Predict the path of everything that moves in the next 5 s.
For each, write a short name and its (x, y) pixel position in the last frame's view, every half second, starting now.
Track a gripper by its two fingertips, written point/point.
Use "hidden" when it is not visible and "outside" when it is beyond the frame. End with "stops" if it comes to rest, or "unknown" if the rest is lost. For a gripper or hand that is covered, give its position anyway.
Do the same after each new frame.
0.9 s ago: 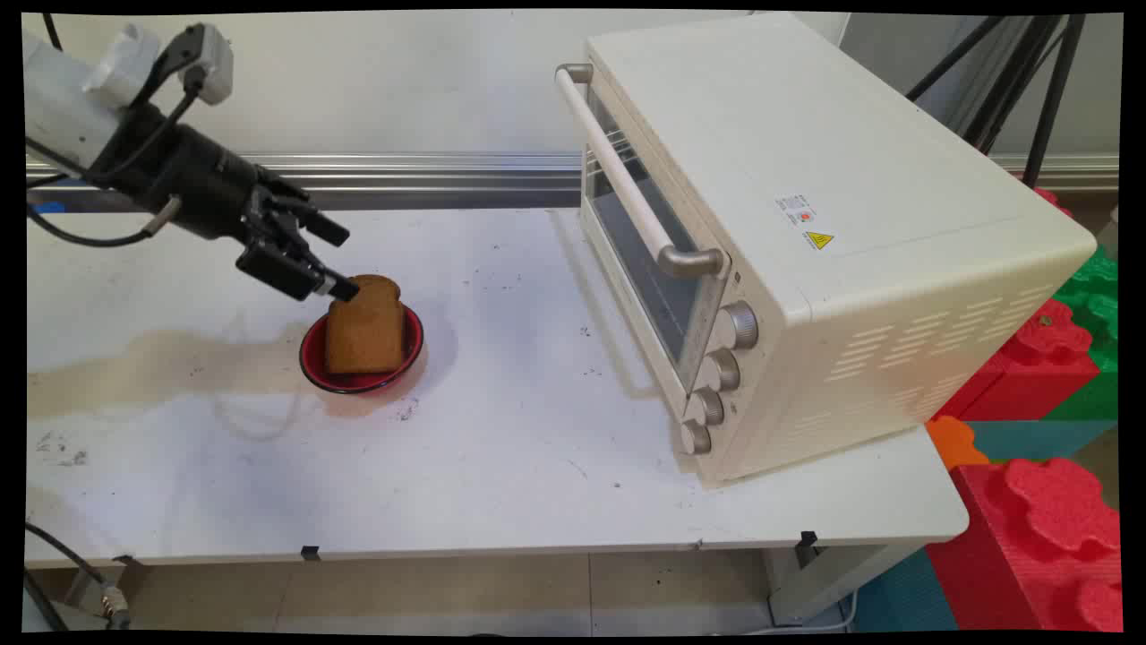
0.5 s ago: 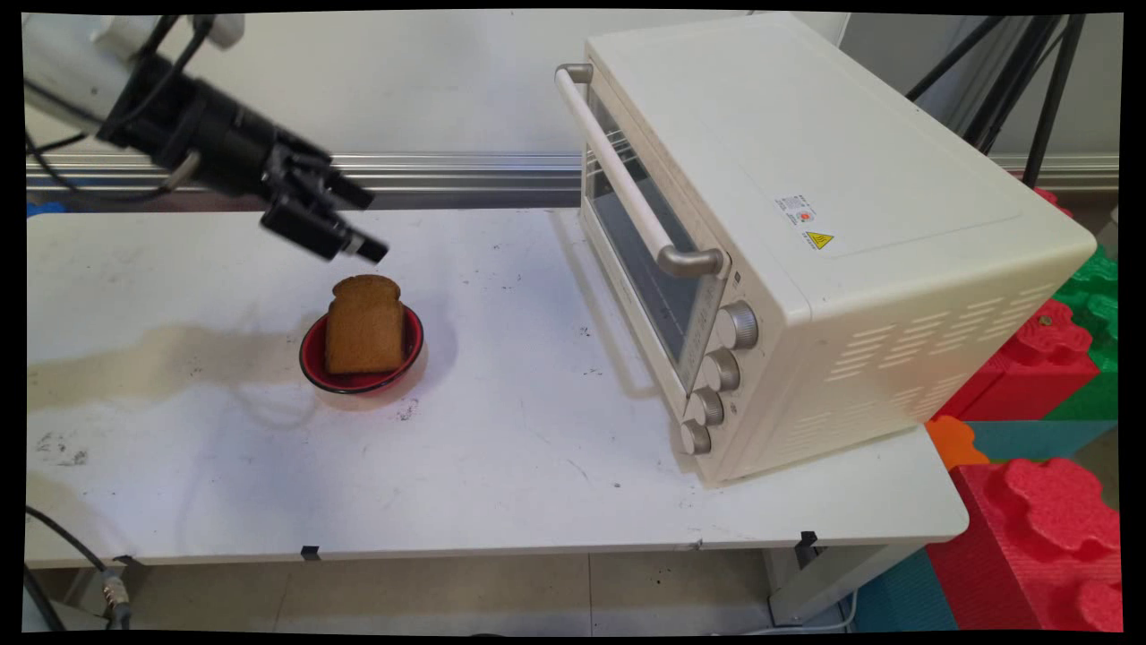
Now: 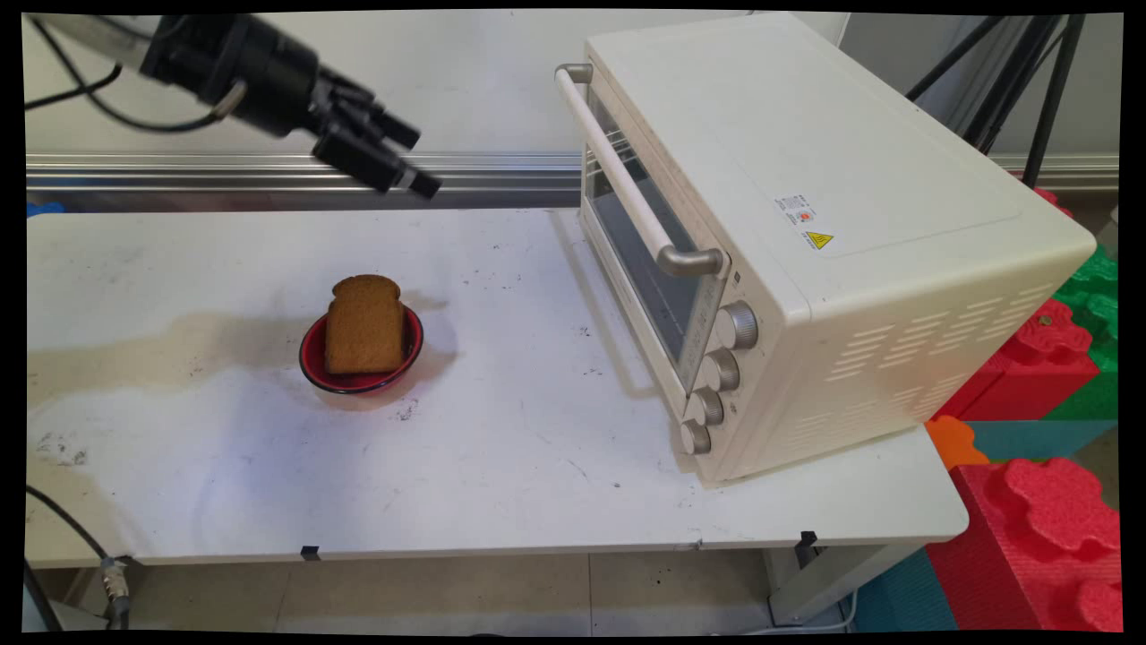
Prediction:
glass oven door with handle: (643, 226) (643, 226) (643, 226) (643, 226) (643, 226) (643, 226) (643, 226) (643, 226) (623, 233) (600, 245) (580, 258)
robot gripper: (435, 188)/(415, 140) (511, 128)/(483, 81) (578, 119)/(546, 77) (628, 122)/(593, 86) (633, 130)/(604, 99) (631, 136)/(613, 112) (641, 150)/(627, 134) (643, 166)/(635, 156) (614, 188)/(607, 179) (574, 219)/(567, 208) (541, 254)/(535, 244)

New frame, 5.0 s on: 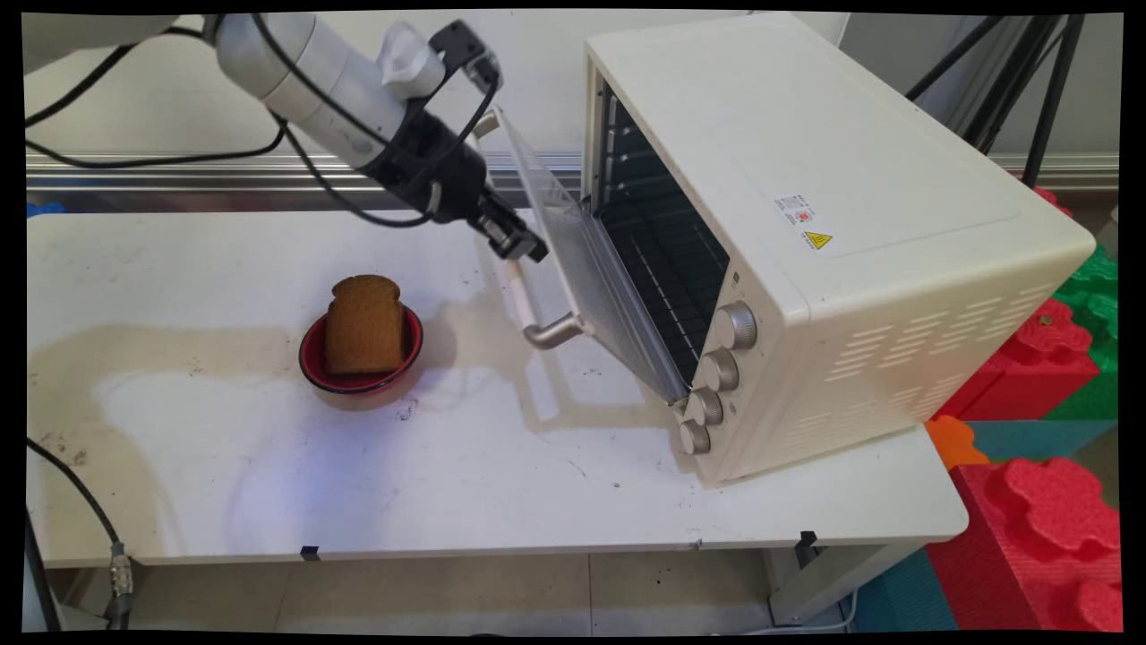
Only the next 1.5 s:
glass oven door with handle: (580, 258) (564, 270) (552, 281) (545, 290)
robot gripper: (541, 254)/(535, 244) (510, 285)/(505, 275) (487, 308)/(482, 296) (474, 322)/(469, 310)

